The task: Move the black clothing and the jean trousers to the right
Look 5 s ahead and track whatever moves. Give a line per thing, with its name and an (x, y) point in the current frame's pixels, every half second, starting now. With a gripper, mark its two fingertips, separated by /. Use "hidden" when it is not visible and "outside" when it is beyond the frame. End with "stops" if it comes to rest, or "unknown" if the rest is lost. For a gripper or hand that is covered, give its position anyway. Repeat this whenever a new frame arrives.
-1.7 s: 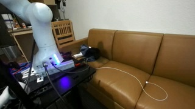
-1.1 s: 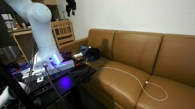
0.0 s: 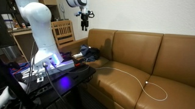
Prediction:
black clothing: (94, 53) (94, 53) (94, 53) (94, 53) (94, 53) (94, 53) (94, 53) (94, 53) (93, 51) (93, 45) (103, 35)
gripper: (86, 31)/(83, 30) (90, 40)/(87, 39) (90, 42)/(87, 42) (92, 45)/(89, 44) (91, 48)/(88, 47) (91, 49)/(88, 47) (92, 51)/(90, 50) (92, 50)/(91, 50) (91, 45)/(91, 45) (93, 35)/(93, 35) (101, 23)/(101, 23)

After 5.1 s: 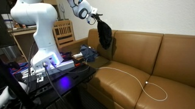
black clothing: (105, 34) (105, 31) (110, 33) (121, 41) (131, 52) (136, 65) (137, 69) stops
gripper: (101, 22)/(101, 22) (102, 18)/(102, 18) (116, 17)/(116, 17) (128, 28)/(128, 28) (133, 37)/(133, 37) (133, 40)/(137, 38) (129, 27)/(134, 21) (119, 31)/(123, 26) (103, 34)/(106, 30) (99, 40)/(102, 36) (94, 49)/(96, 47)

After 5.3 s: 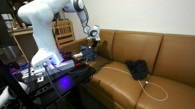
blue jean trousers: (89, 53) (89, 53) (89, 53) (89, 52) (90, 52) (91, 50) (94, 46) (97, 43) (102, 39) (106, 39) (111, 41)
white cloth: (83, 53) (83, 53) (83, 53) (83, 53) (83, 53) (83, 53) (84, 52) (85, 51) (87, 49) (90, 51) (90, 53)
gripper: (94, 49)/(96, 47) (93, 52)/(95, 50) (93, 52)/(95, 49) (93, 51)/(94, 49) (94, 50)/(94, 50) (99, 39)/(99, 39) (103, 28)/(103, 28) (104, 29)/(104, 29) (116, 16)/(116, 15) (121, 11)/(121, 11) (127, 19)/(127, 18)

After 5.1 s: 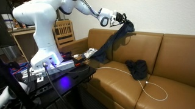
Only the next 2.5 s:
blue jean trousers: (112, 42) (114, 51) (113, 57) (114, 59) stops
gripper: (128, 20)/(128, 20) (132, 39)/(132, 38) (132, 53)/(132, 53) (129, 50)/(131, 50) (116, 40)/(121, 39) (104, 37)/(109, 36)

